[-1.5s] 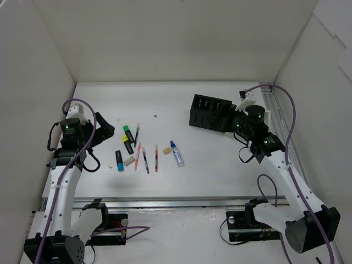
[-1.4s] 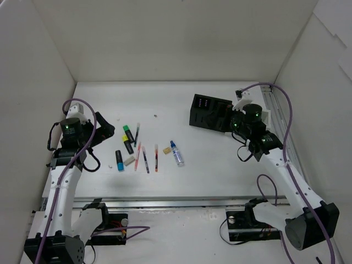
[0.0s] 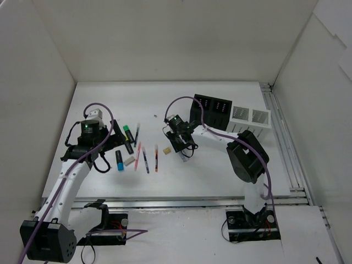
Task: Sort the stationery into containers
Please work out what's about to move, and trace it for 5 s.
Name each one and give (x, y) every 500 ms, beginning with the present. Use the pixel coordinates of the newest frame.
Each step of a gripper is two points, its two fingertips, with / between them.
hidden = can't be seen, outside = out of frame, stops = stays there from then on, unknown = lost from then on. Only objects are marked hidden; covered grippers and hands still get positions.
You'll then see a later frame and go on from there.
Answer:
clear bottle with blue cap: (180, 149) (188, 123) (196, 97) (197, 98) (198, 102) (199, 105) stops
red and black pen: (156, 158) (156, 158) (156, 158) (156, 158) (156, 158) (156, 158) (156, 158) (159, 151) (178, 115) (215, 97) hidden
robot's left gripper: (107, 144)/(125, 137) (111, 143)/(128, 138) (118, 144)/(135, 141) (122, 147)/(140, 145) (123, 148)/(141, 145) (112, 158)/(130, 151) (111, 163)/(129, 155) (112, 163)/(130, 155) (119, 159)/(137, 154) (129, 156)/(147, 152) (133, 159)/(151, 156)
robot's right gripper: (177, 150)/(181, 148) (192, 97)/(196, 96) (193, 93)/(196, 91) (192, 101)/(204, 95) (180, 101)/(197, 93) (153, 151)/(168, 146) (152, 156)/(159, 154) (155, 152)/(156, 152) (175, 103)/(176, 103) (214, 85)/(215, 85) (219, 92)/(219, 92)

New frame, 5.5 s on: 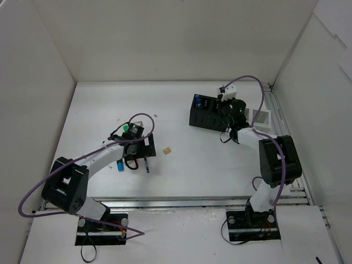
purple pen: (145, 160) (145, 160) (149, 151) (158, 134) (166, 116) (176, 114) (185, 115) (184, 116) (185, 120) stops
robot's left gripper: (138, 158)/(155, 155) (141, 156)/(157, 153) (144, 156)/(154, 153) (149, 152)/(149, 152) (163, 116)/(163, 116) (186, 111)/(186, 111) (189, 112)/(189, 112) (189, 112)/(189, 112) (187, 115)/(187, 115) (188, 119)/(188, 119) (186, 116)/(186, 117)
robot's right gripper: (219, 98)/(220, 98) (214, 98)/(232, 95) (210, 108)/(230, 105) (215, 120)/(235, 118) (218, 128)/(237, 127) (198, 121)/(213, 117) (182, 114)/(192, 111) (184, 112)/(190, 110) (188, 108)/(196, 106) (191, 103)/(201, 100) (183, 110)/(184, 110)

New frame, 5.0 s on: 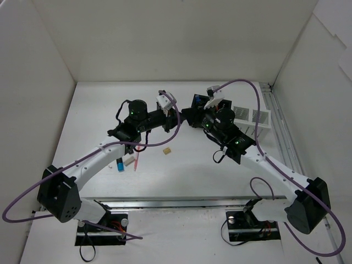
purple pen: (184, 122) (198, 109) (225, 99) (227, 104) (224, 109) hidden hidden (224, 109) (224, 109) (224, 109) hidden
pink-orange pen: (137, 157) (137, 157) (137, 157) (137, 157) (137, 157) (139, 157) (145, 154) (154, 148) (157, 145) (168, 134) (204, 111)
robot's left gripper: (186, 116)/(186, 116) (163, 115)/(177, 128) (132, 148)/(150, 150) (131, 155)/(148, 155) (135, 150)/(149, 151) (140, 152)/(145, 152) (147, 154)/(147, 154) (161, 139)/(161, 139) (162, 139)/(163, 139) (156, 134)/(167, 140) (126, 122)/(145, 124)
robot's right gripper: (183, 110)/(184, 110) (196, 101)/(197, 100) (232, 82)/(233, 82) (222, 92)/(234, 93) (221, 98)/(240, 101) (222, 107)/(241, 109) (220, 110)/(238, 112) (178, 127)/(191, 125) (158, 132)/(168, 132) (161, 128)/(162, 128) (207, 98)/(208, 98)

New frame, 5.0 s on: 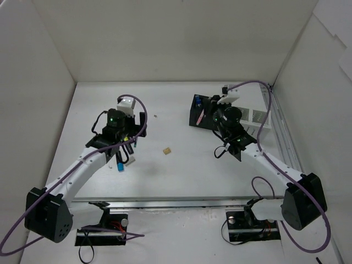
pink-orange pen: (203, 111) (229, 100) (221, 107) stops
dark green pen: (137, 135) (137, 135) (137, 135) (137, 135) (137, 135) (143, 137) (154, 131) (163, 134) (169, 132) (189, 120) (226, 101)
robot's left gripper: (128, 122)/(147, 125) (126, 121)/(143, 122) (130, 128)/(145, 130) (133, 128)/(145, 129) (136, 132)/(142, 133) (145, 136)/(145, 136) (157, 127)/(158, 127) (166, 134)/(166, 134) (167, 131)/(167, 131) (156, 119)/(172, 127) (117, 133)/(135, 128)
robot's right gripper: (204, 99)/(205, 99) (231, 86)/(232, 86) (220, 96)/(231, 96) (221, 90)/(239, 91) (224, 97)/(242, 99) (221, 104)/(238, 105) (190, 121)/(205, 119) (169, 121)/(184, 122) (168, 120)/(168, 120) (186, 108)/(187, 108) (232, 81)/(233, 81)

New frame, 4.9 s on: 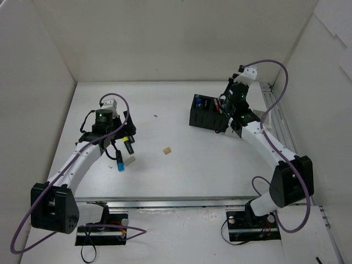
dark green pen: (226, 101) hidden (224, 111) (224, 111) (224, 111) hidden (224, 111) (224, 111) hidden (224, 111) (224, 111)
green-capped highlighter: (129, 134) (129, 134) (129, 134) (129, 134) (140, 130) (164, 133) (169, 139) (171, 140) (189, 126) hidden (242, 118)
robot's left gripper: (118, 132)/(135, 128) (115, 130)/(132, 124) (119, 128)/(132, 124) (128, 129)/(131, 128) (138, 125)/(141, 124) (170, 128)/(172, 130) (177, 135)/(179, 138) (178, 132)/(179, 134) (170, 121)/(182, 135) (116, 125)/(134, 122) (112, 142)/(130, 135)
robot's right gripper: (232, 81)/(233, 81) (220, 96)/(234, 98) (228, 96)/(249, 102) (232, 112)/(252, 119) (212, 123)/(231, 122) (187, 130)/(200, 128) (175, 132)/(182, 133) (176, 132)/(178, 133) (182, 124)/(183, 124) (245, 98)/(247, 98) (241, 103)/(254, 107)

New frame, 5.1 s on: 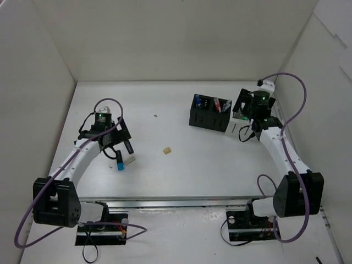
yellow-capped highlighter: (128, 145) (128, 145) (129, 144) (136, 143) (141, 143) (138, 143) (146, 141) (167, 132) (171, 139) (174, 137) (217, 110)
robot's left gripper: (112, 144)/(129, 136) (120, 148)/(133, 143) (129, 142)/(131, 141) (148, 133)/(148, 133) (151, 132)/(158, 135) (132, 143)/(141, 144) (143, 144)/(146, 144) (166, 132)/(169, 134) (171, 135)/(173, 137) (167, 130)/(178, 140) (120, 127)/(139, 125)
robot's right gripper: (238, 104)/(255, 110) (240, 114)/(259, 120) (237, 120)/(255, 126) (226, 123)/(243, 125) (202, 130)/(217, 129) (203, 130)/(218, 129) (204, 129)/(219, 129) (185, 135)/(198, 135) (172, 126)/(183, 127) (173, 127)/(174, 127) (230, 97)/(232, 98)

